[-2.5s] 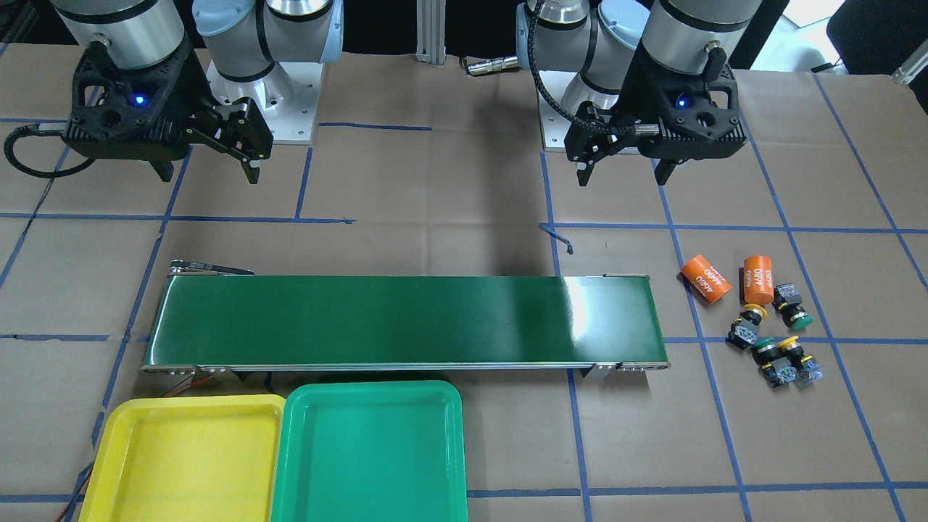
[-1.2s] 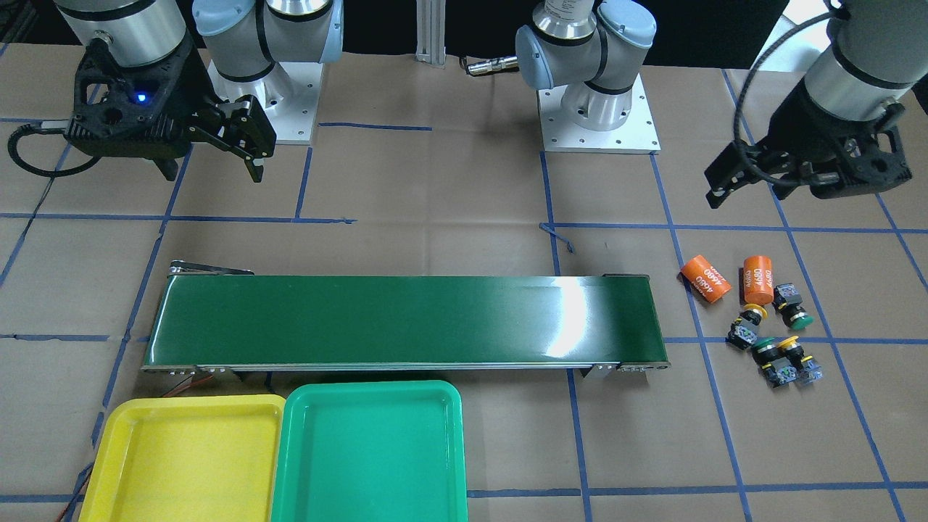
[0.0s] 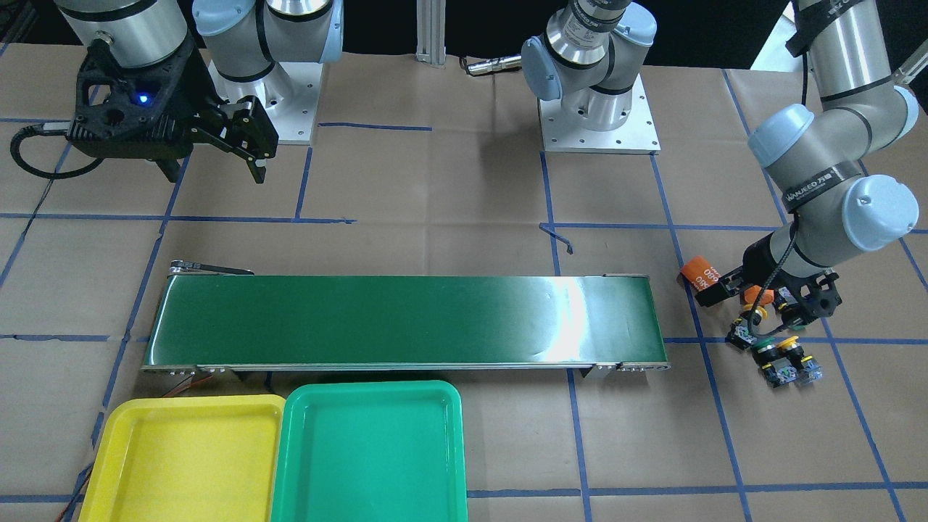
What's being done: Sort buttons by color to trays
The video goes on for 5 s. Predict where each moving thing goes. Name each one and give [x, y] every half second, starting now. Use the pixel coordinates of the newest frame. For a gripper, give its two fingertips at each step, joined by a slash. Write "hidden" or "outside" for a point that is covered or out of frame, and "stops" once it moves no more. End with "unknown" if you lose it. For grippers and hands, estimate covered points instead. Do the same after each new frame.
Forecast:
orange cylinder: [705, 277] [705, 277] [705, 277] [710, 287] [714, 298] [688, 305] [642, 311] [620, 308] [599, 306] [578, 310] [557, 314]
robot's left gripper: [734, 280]/[697, 300] [716, 269]/[683, 290] [709, 272]/[682, 289] [711, 279]/[693, 291] [723, 287]/[698, 293] [695, 304]/[666, 297] [657, 317]/[634, 296] [624, 318]/[617, 290] [606, 323]/[606, 295] [607, 343]/[605, 301] [682, 354]/[664, 302]
robot's right gripper: [259, 178]/[181, 177] [259, 178]/[181, 177] [259, 179]/[180, 178] [258, 179]/[180, 178] [258, 179]/[180, 178] [258, 179]/[180, 178] [259, 175]/[180, 179] [264, 163]/[190, 190] [267, 165]/[224, 216] [290, 202]/[267, 256] [295, 201]/[275, 255]

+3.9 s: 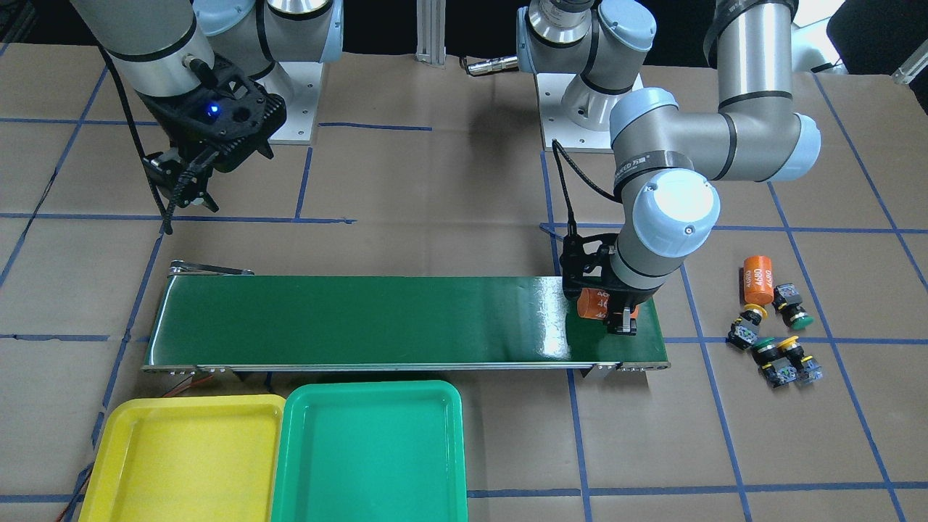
orange cylinder: [605, 304] [584, 309] [563, 313] [539, 316] [509, 316] [480, 316] [446, 316] [414, 316] [383, 316] [350, 316] [317, 316]
orange cylinder: [757, 280] hidden hidden hidden hidden [757, 280] [751, 281] [707, 293] [661, 305] [620, 310] [583, 310]
robot's left gripper: [608, 320]/[607, 293] [603, 334]/[603, 300] [652, 356]/[640, 304] [765, 334]/[727, 287] [798, 301]/[748, 273] [778, 282]/[732, 266] [758, 283]/[730, 274] [769, 292]/[745, 278] [701, 318]/[685, 294] [614, 330]/[606, 303] [606, 339]/[594, 299]
robot's right gripper: [266, 159]/[214, 206] [284, 196]/[258, 251] [295, 203]/[274, 258] [295, 185]/[279, 241] [292, 178]/[280, 234] [291, 174]/[280, 229] [292, 174]/[281, 229] [294, 175]/[283, 230] [293, 174]/[283, 229] [292, 166]/[282, 222] [293, 166]/[283, 221]

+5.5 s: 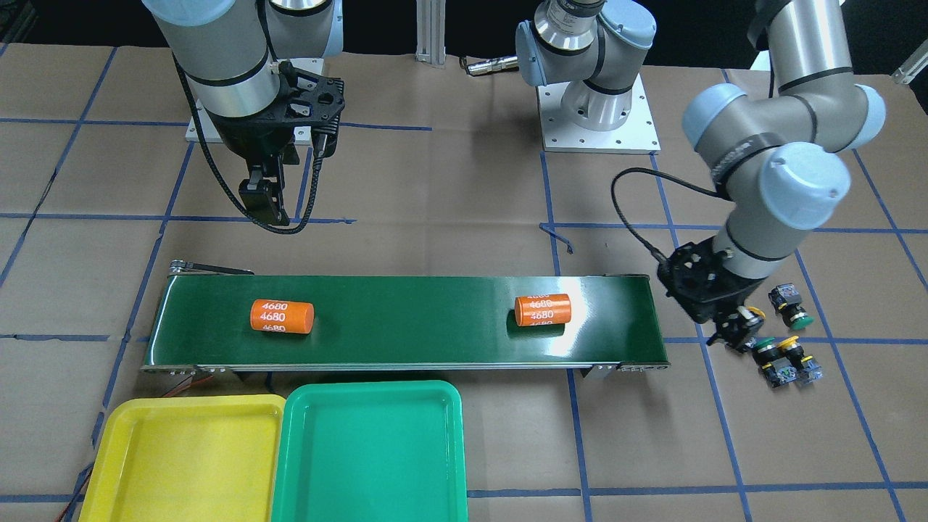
orange cylinder: [281, 316] [249, 316] [217, 316] [184, 316] [151, 318] [122, 323] [93, 327] stops
orange cylinder: [542, 310] [512, 311] [482, 312] [451, 313] [418, 313] [385, 314] [353, 315] [321, 315] [289, 315] [257, 315] [225, 315]
green push button: [792, 306] [792, 306] [792, 306] [792, 306] [786, 307] [765, 310] [745, 313] [687, 316] [627, 318] [576, 321] [549, 322]
robot's left gripper: [701, 341]/[667, 296] [815, 318]/[764, 287] [844, 315]/[793, 309] [818, 317]/[774, 318] [801, 313]/[775, 313] [802, 306]/[780, 301] [754, 318]/[732, 304] [660, 324]/[650, 303] [606, 327]/[601, 306] [606, 342]/[596, 301] [704, 348]/[674, 303]

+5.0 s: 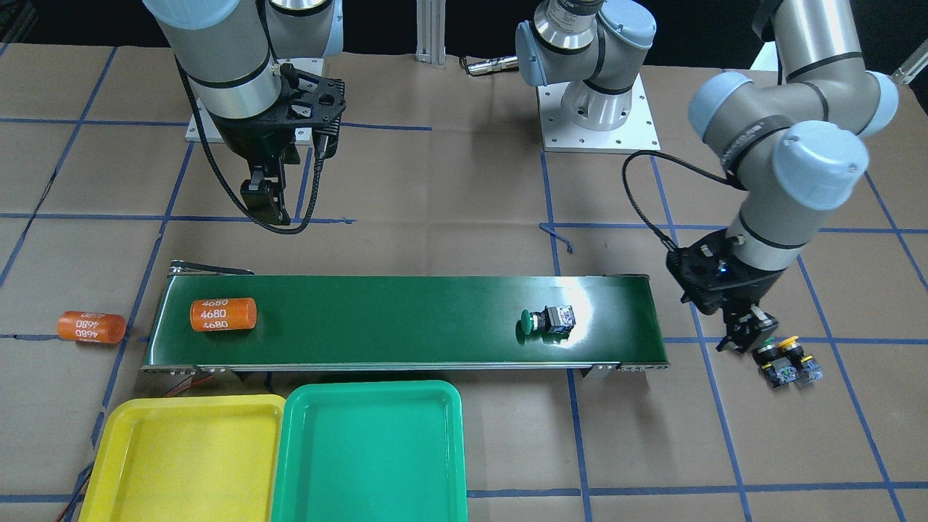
orange cylinder: [222, 315] [192, 313] [151, 320] [120, 333] [110, 358] [105, 365] stops
green push button: [547, 322] [519, 320] [488, 320] [457, 319] [426, 320] [395, 321] [365, 323] [338, 329] [339, 358] [358, 403] [373, 437]
yellow push button: [800, 360] [800, 360] [800, 360] [800, 360] [800, 360] [800, 360] [804, 360] [816, 361] [769, 349] [683, 329] [613, 315]
robot's left gripper: [713, 348]/[681, 304] [784, 344]/[740, 305] [802, 332]/[756, 302] [837, 352]/[786, 333] [851, 361]/[801, 356] [835, 359]/[790, 361] [826, 358]/[786, 362] [816, 361]/[799, 361] [806, 355]/[786, 348] [698, 343]/[685, 326] [608, 321]/[603, 302]
robot's right gripper: [294, 166]/[284, 221] [300, 175]/[291, 230] [363, 231]/[364, 284] [425, 268]/[429, 320] [424, 275]/[429, 324] [403, 292]/[408, 341] [371, 305]/[370, 346] [337, 320]/[334, 345] [329, 350]/[325, 374] [357, 421]/[353, 447] [364, 408]/[355, 460]

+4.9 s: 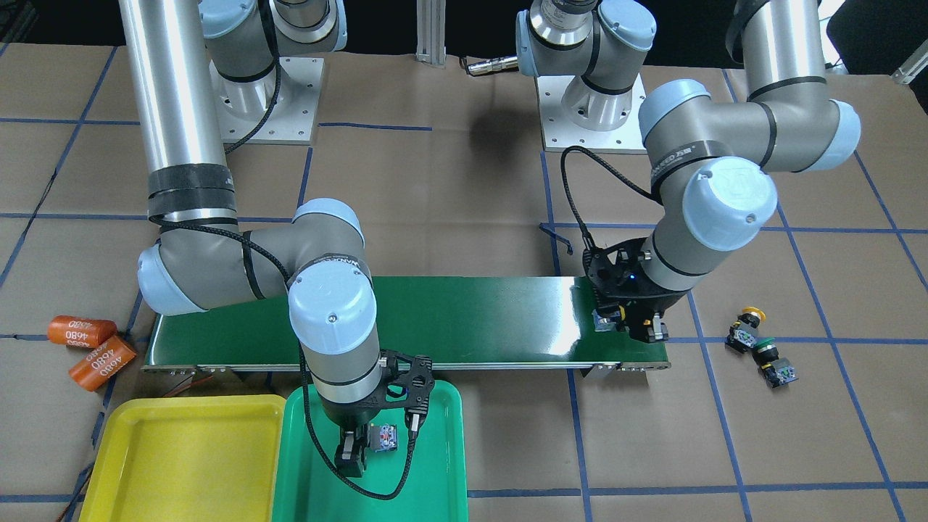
yellow push button: [618, 315] [598, 315] [572, 315] [542, 317] [512, 318] [482, 318] [453, 318] [420, 318] [387, 324] [343, 341] [276, 384]
green push button: [774, 362] [774, 362] [774, 362] [774, 362] [774, 362] [774, 362] [774, 362] [792, 366] [774, 361] [716, 347] [627, 324]
robot's left gripper: [624, 327]/[617, 308] [591, 316]/[588, 297] [620, 343]/[609, 304] [727, 351]/[691, 304] [816, 348]/[760, 320] [815, 350]/[764, 347] [801, 371]/[757, 372] [793, 375]/[770, 375] [804, 379]/[777, 371] [714, 366]/[695, 346] [613, 336]/[609, 314]
robot's right gripper: [367, 418]/[360, 459] [343, 357]/[330, 419] [329, 278]/[315, 337] [337, 258]/[326, 315] [347, 251]/[338, 307] [366, 249]/[356, 304] [423, 264]/[413, 315] [431, 284]/[425, 334] [392, 308]/[386, 342] [346, 330]/[342, 349] [274, 377]/[271, 398]

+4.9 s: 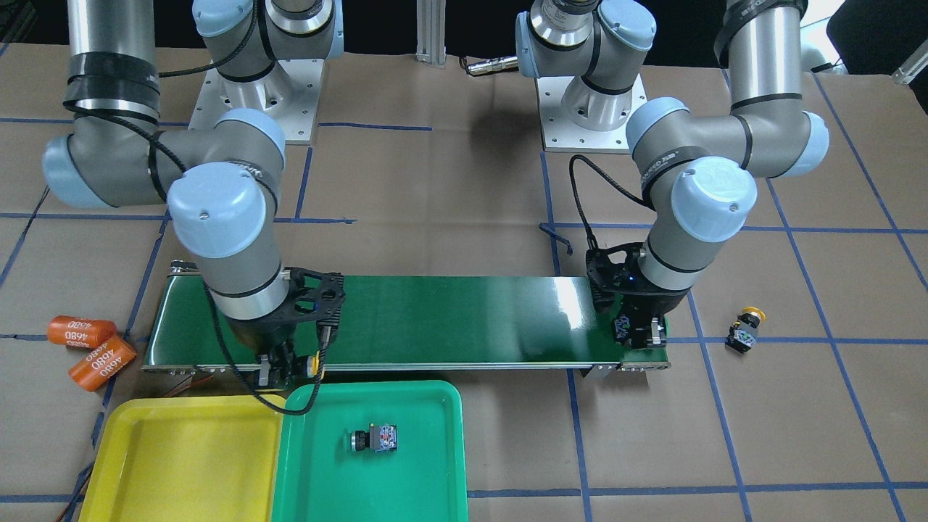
yellow push button: [291, 368] [227, 432] [203, 456] stops
green push button: [637, 326] [599, 319] [566, 317] [536, 318] [505, 319] [474, 319] [444, 318] [414, 318] [382, 318] [346, 322] [328, 361]
yellow push button: [745, 328] [745, 328] [745, 328] [745, 328] [746, 328] [745, 327] [738, 325] [652, 316] [578, 309] [550, 312] [522, 311]
robot's left gripper: [630, 343]/[624, 321] [590, 328]/[588, 300] [657, 334]/[639, 287] [750, 332]/[711, 297] [760, 334]/[720, 308] [761, 338]/[727, 317] [744, 326]/[728, 314] [652, 313]/[643, 295] [597, 310]/[591, 282] [609, 305]/[589, 253] [642, 242]/[598, 193]
robot's right gripper: [295, 362]/[292, 382] [213, 426]/[210, 448] [195, 431]/[187, 470] [200, 377]/[184, 440] [272, 295]/[255, 355] [314, 247]/[304, 304] [354, 251]/[347, 305] [400, 276]/[394, 326] [393, 285]/[388, 329] [351, 306]/[346, 332] [326, 333]/[322, 357]

